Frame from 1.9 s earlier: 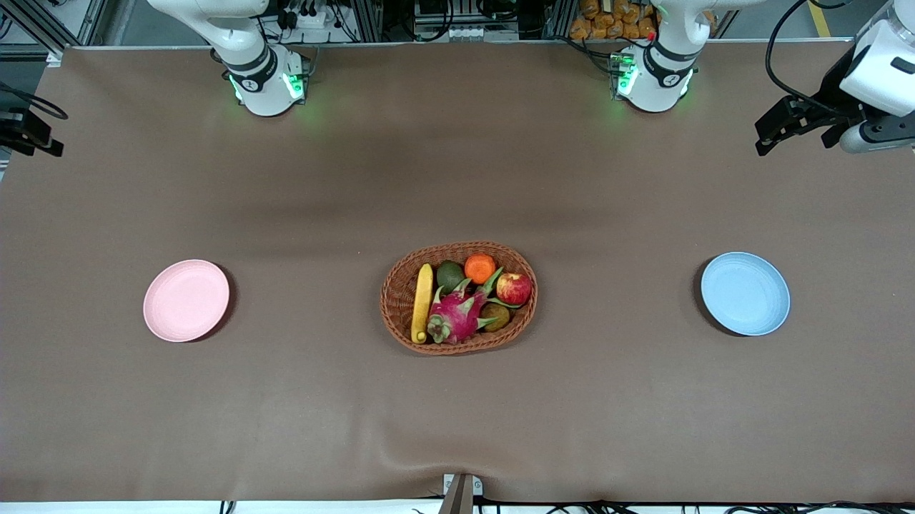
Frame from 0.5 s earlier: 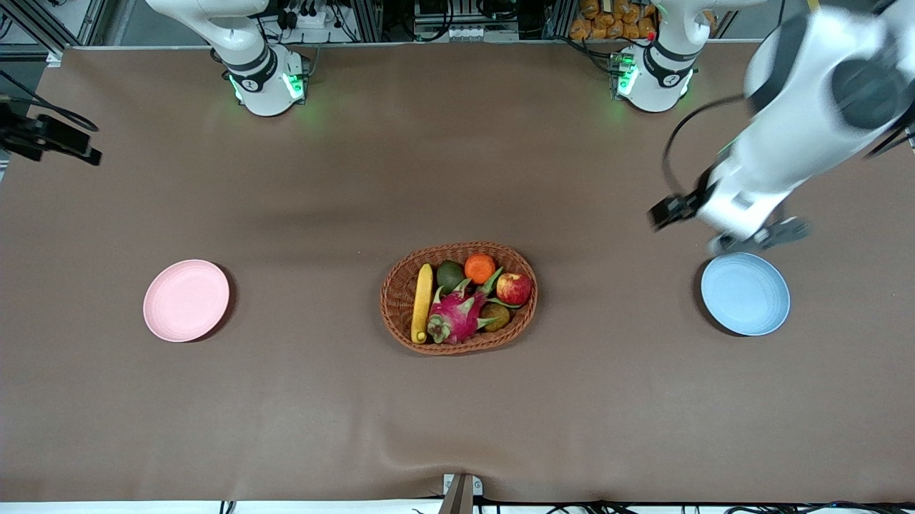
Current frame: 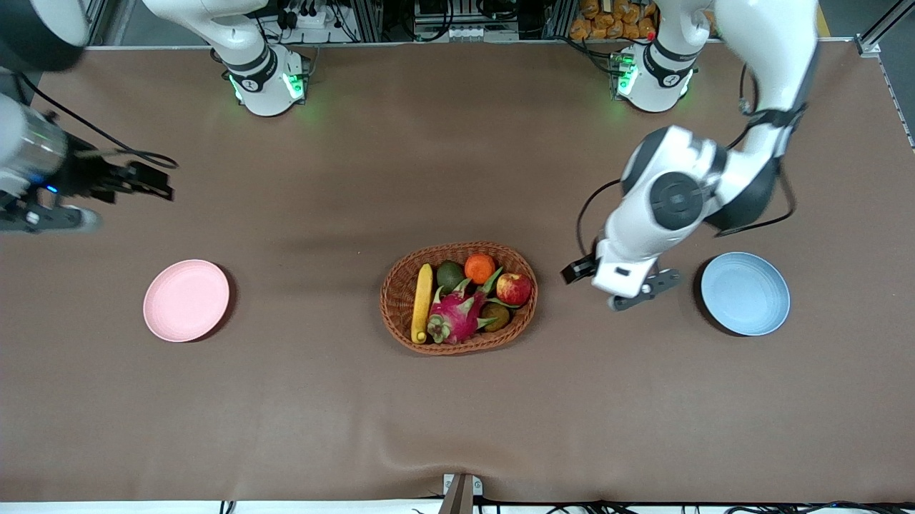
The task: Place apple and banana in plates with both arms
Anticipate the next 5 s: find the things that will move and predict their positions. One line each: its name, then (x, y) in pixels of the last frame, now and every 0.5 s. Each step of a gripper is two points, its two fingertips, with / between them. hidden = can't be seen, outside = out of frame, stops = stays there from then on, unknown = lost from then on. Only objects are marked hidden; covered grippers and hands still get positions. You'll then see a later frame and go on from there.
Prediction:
red apple: (513, 288) (513, 288) (513, 288) (513, 288) (513, 288) (513, 288) (513, 288) (512, 287) (512, 287) (532, 287) (588, 290)
robot's left gripper: (574, 277)/(612, 258) (547, 287)/(581, 264) (527, 292)/(558, 268) (504, 302)/(533, 277) (504, 307)/(533, 283) (499, 303)/(528, 280) (497, 301)/(526, 279) (500, 298)/(523, 281) (500, 298)/(523, 281) (515, 296)/(539, 277) (585, 300)/(615, 282)
robot's right gripper: (116, 197)/(169, 195) (217, 243)/(265, 234) (278, 280)/(320, 271) (337, 310)/(378, 298) (359, 331)/(399, 319) (391, 336)/(431, 331) (398, 341)/(433, 338) (402, 341)/(431, 338) (403, 339)/(430, 336) (400, 338)/(425, 336) (397, 336)/(421, 335)

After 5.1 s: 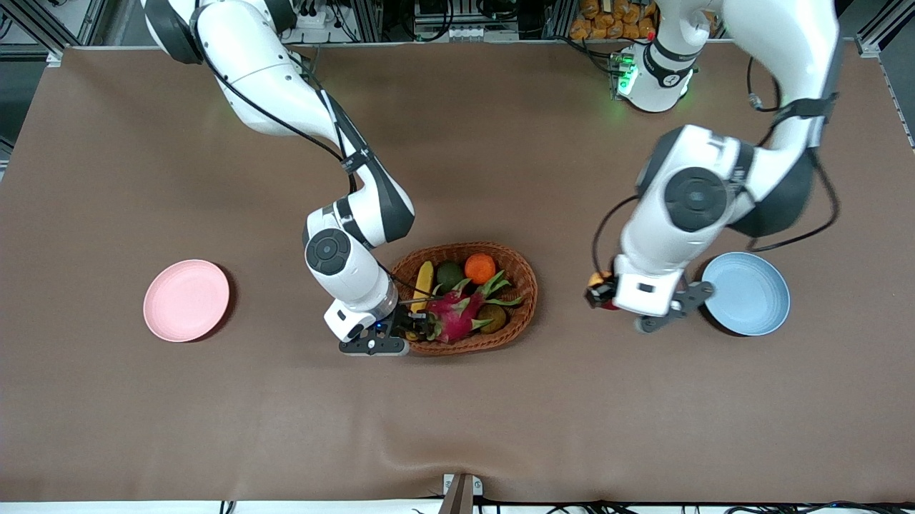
yellow banana: (420, 300) (420, 298) (420, 296) (397, 294) (326, 297) (234, 301) (173, 294) (197, 289) stops
red apple: (605, 291) (668, 297) (720, 300) (751, 297) (758, 291) (760, 288) (758, 288) (754, 288) (749, 284) (747, 280) (745, 275)
robot's left gripper: (602, 301)/(632, 284) (660, 308)/(692, 292) (717, 314)/(749, 299) (749, 308)/(779, 293) (750, 301)/(779, 287) (757, 298)/(784, 283) (753, 300)/(778, 285) (750, 299)/(775, 285) (741, 295)/(765, 282) (744, 290)/(769, 276) (734, 287)/(760, 272)
robot's right gripper: (397, 336)/(421, 335) (404, 336)/(416, 335) (405, 336)/(413, 335) (387, 331)/(395, 331) (305, 344)/(314, 343) (217, 349)/(225, 346) (169, 335)/(176, 330) (170, 337)/(196, 317) (176, 327)/(212, 305) (165, 288)/(202, 268) (133, 270)/(177, 260)

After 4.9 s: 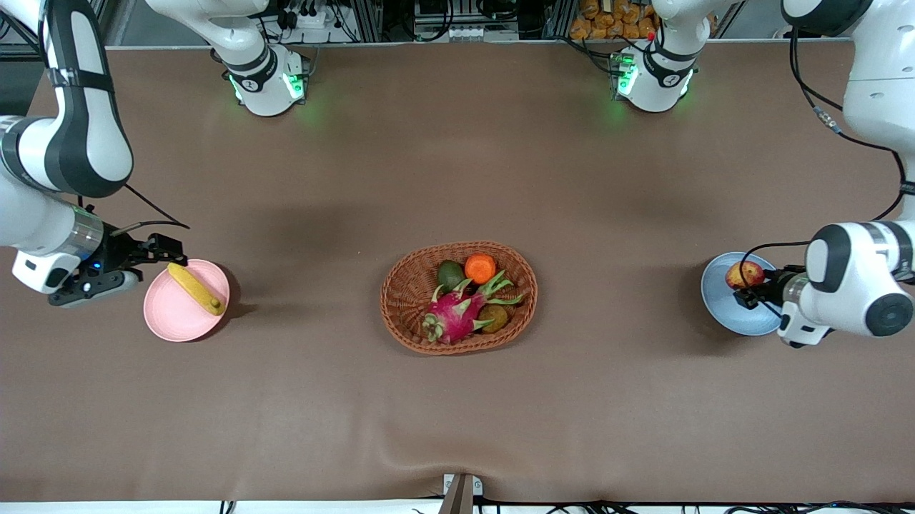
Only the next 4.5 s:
robot's left gripper: (737, 288)/(763, 274) (740, 283)/(766, 269) (738, 284)/(772, 266) (741, 290)/(777, 271) (784, 302)/(824, 279) (808, 297)/(853, 271) (843, 270)/(900, 248) (839, 235)/(896, 220) (822, 205)/(882, 197) (783, 166)/(841, 160)
robot's right gripper: (141, 275)/(183, 262) (120, 247)/(165, 245) (71, 210)/(121, 214) (24, 182)/(79, 187) (6, 175)/(66, 181) (18, 162)/(76, 167) stops

